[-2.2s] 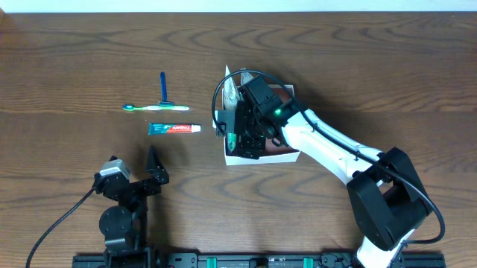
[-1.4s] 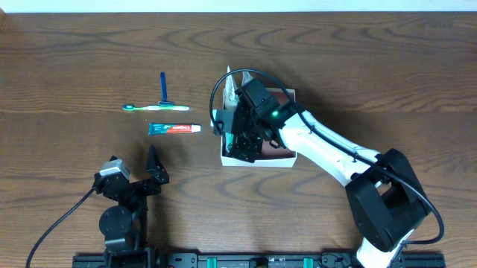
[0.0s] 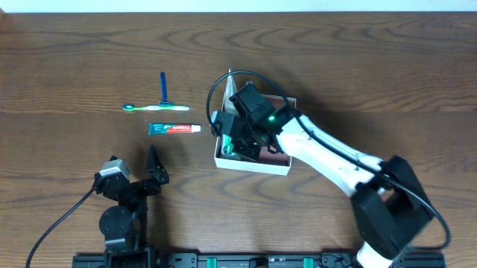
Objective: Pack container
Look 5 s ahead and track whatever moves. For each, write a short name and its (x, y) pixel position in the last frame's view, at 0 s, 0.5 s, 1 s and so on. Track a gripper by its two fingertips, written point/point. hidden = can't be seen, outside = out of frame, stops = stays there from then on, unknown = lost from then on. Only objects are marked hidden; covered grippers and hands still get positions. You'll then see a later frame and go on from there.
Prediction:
robot's left gripper: (116, 150)/(154, 144) (116, 150)/(154, 143) (116, 150)/(154, 143) (116, 150)/(154, 143) (116, 150)/(154, 143) (116, 150)/(154, 143) (116, 150)/(154, 143) (116, 150)/(154, 143) (120, 149)/(158, 144) (119, 112)/(158, 105) (138, 109)/(171, 100)
robot's right gripper: (234, 145)/(235, 144) (254, 152)/(254, 152) (276, 186)/(276, 186) (278, 177)/(278, 177) (278, 165)/(278, 165) (274, 159)/(287, 147) (359, 96)/(401, 101) (393, 98)/(430, 114) stops

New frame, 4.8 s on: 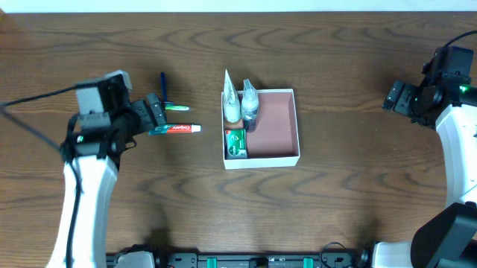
Colgate toothpaste tube: (174, 129) (174, 129) (174, 129) (174, 129) (174, 130) (182, 139) (186, 138) (184, 130) (190, 111) hidden hidden
robot's left gripper: (129, 101)/(165, 92) (150, 111)/(181, 103) (165, 100)/(196, 104) (167, 105)/(194, 119) (172, 110)/(196, 124) (191, 124)/(197, 128) (193, 127)/(196, 127) (190, 115)/(193, 116) (187, 89)/(191, 89) (253, 93)/(255, 93) (277, 101)/(279, 102)

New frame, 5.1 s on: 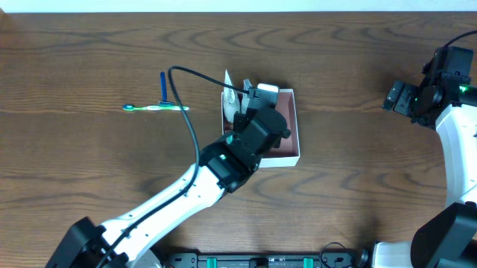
robot's left gripper: (277, 102)/(278, 102) (280, 105)/(281, 105) (282, 114)/(283, 114) (280, 113)/(282, 114) (279, 111)/(283, 112) (277, 109)/(281, 110) (280, 101)/(285, 102) (204, 76)/(216, 77) (131, 80)/(147, 73) (145, 90)/(171, 88) (149, 100)/(169, 96)

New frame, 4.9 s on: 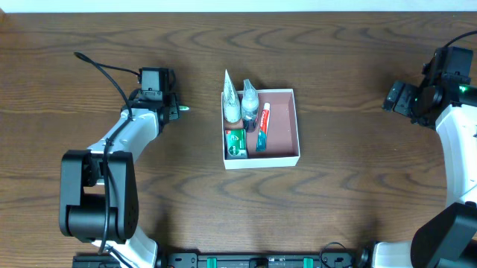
green and white toothbrush: (156, 108) (156, 108) (156, 108) (156, 108) (156, 110) (157, 116) (158, 122) (160, 128) (164, 121) (186, 102) (250, 100)
robot's left gripper: (147, 96)/(172, 93) (150, 110)/(166, 94) (156, 108)/(164, 88) (150, 107)/(157, 88) (150, 106)/(152, 98) (151, 111)/(153, 104) (158, 116)/(162, 109) (162, 124)/(163, 123) (176, 117)/(176, 117) (172, 87)/(172, 87) (261, 92)/(262, 92)

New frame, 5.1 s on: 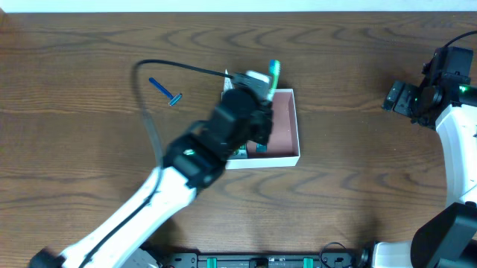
green and white toothbrush: (268, 100) (269, 104) (270, 108) (270, 111) (270, 112) hidden (271, 139) stops
robot's left gripper: (278, 97)/(278, 97) (286, 104)/(286, 105) (280, 106)/(280, 106) (278, 108)/(279, 108) (277, 110)/(278, 111) (273, 109)/(283, 111) (277, 93)/(289, 95) (207, 62)/(222, 61) (144, 63)/(157, 59) (149, 75)/(161, 71) (158, 78)/(168, 74)

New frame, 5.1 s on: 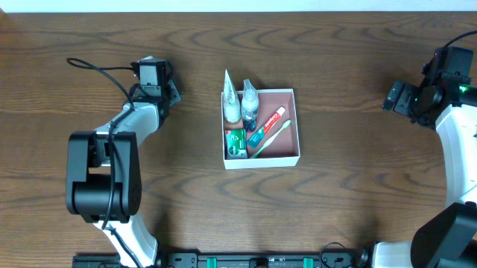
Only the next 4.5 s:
blue razor: hidden hidden hidden hidden hidden hidden (240, 89) (281, 106) hidden hidden
robot's left gripper: (159, 80)/(169, 76) (165, 84)/(175, 81) (168, 85)/(177, 82) (174, 87)/(175, 86) (177, 85)/(178, 85) (175, 61)/(177, 61) (255, 98)/(256, 98) (286, 111)/(287, 112) (283, 121)/(284, 122) (290, 123)/(291, 123)

